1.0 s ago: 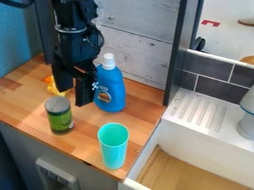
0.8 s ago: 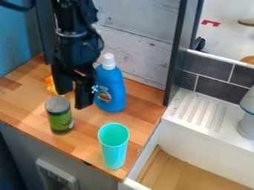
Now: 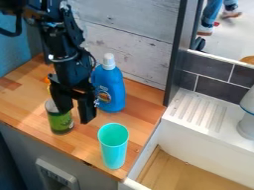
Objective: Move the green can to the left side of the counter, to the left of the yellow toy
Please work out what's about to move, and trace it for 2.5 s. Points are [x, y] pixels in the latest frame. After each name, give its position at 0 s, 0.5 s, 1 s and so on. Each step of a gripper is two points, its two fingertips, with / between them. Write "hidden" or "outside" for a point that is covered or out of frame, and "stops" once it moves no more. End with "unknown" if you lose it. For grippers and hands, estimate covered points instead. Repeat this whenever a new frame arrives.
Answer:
green can: [60, 115] [56, 114] [34, 104] [19, 98] [12, 94] [12, 94]
black robot gripper: [68, 111]/[87, 121] [68, 121]/[86, 131] [40, 105]/[58, 117] [21, 97]/[38, 109] [15, 85]/[32, 97] [20, 61]/[37, 73]

